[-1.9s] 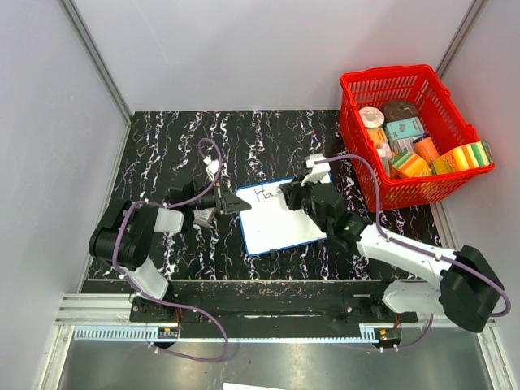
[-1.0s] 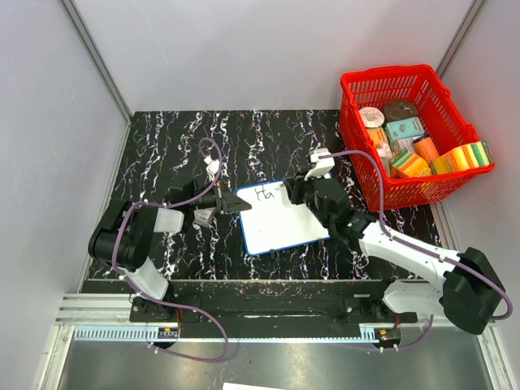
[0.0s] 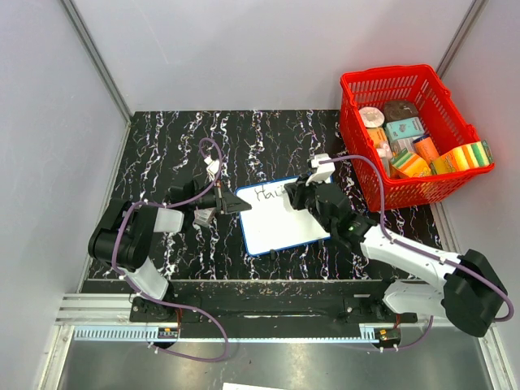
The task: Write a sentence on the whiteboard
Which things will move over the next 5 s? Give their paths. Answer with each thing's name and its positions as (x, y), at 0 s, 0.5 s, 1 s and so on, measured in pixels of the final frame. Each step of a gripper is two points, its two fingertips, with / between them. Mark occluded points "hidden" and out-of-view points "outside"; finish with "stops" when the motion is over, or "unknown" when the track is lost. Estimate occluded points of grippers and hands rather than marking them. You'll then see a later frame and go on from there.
marker pen: (286, 191) (285, 197) (288, 198) (286, 189) (286, 186) (289, 185) (291, 187) stops
robot's right gripper: (287, 185)/(290, 184) (286, 192)/(289, 191) (289, 191)/(292, 190) (287, 180)/(291, 179) (288, 179)/(291, 179) (290, 178)/(293, 178) (291, 181)/(294, 181) (289, 185)/(292, 184) (299, 180)/(302, 180) (296, 181)/(299, 180) (295, 179)/(298, 179)

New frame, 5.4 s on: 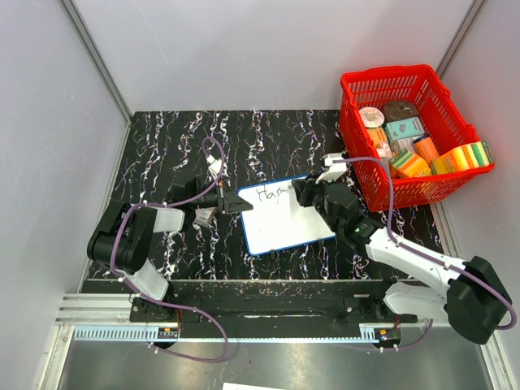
marker pen: (292, 186) (293, 192) (293, 197) (294, 189) (294, 185) (295, 185) stops
robot's right gripper: (294, 180)/(297, 180) (292, 185)/(295, 184) (294, 191)/(297, 191) (298, 187)/(301, 186) (295, 180)/(298, 179) (296, 179)/(299, 178) (296, 183)/(299, 182) (294, 185)/(297, 185) (302, 180)/(306, 180) stops

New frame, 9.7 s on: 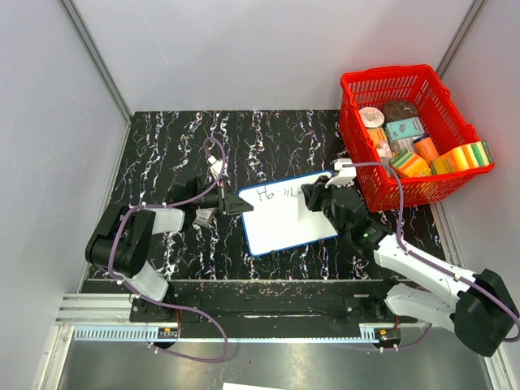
marker pen: (301, 192) (301, 189) (302, 187) (304, 186) (305, 189) (307, 188) (305, 187) (306, 186) (309, 184) (309, 182) (309, 188)
robot's right gripper: (304, 185)/(307, 185) (303, 182)/(306, 182) (305, 179)/(308, 179) (306, 180)/(310, 180) (307, 183)/(310, 183) (309, 181)/(313, 181) (306, 181)/(310, 181) (309, 180)/(312, 180) (312, 177)/(315, 178) (309, 176)/(313, 176) (310, 182)/(313, 182)

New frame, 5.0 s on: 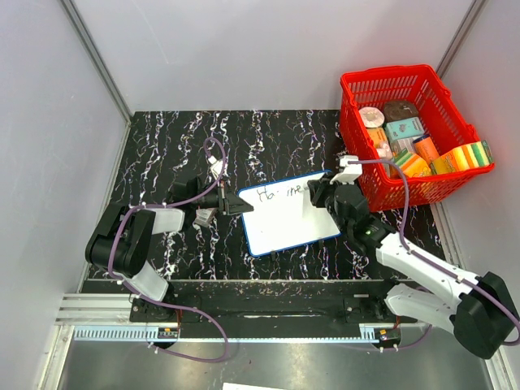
marker pen: (309, 188) (311, 186) (314, 184) (315, 181) (314, 181) (312, 183) (313, 185) (314, 188) (315, 188) (320, 185) (319, 182)
robot's right gripper: (310, 181)/(313, 181) (312, 184)/(315, 184) (314, 181)/(317, 181) (318, 174)/(321, 175) (317, 176)/(320, 176) (313, 177)/(316, 177) (316, 181)/(319, 181) (315, 183)/(318, 183) (317, 182)/(320, 182) (322, 179)/(326, 180) (322, 177)/(325, 177)

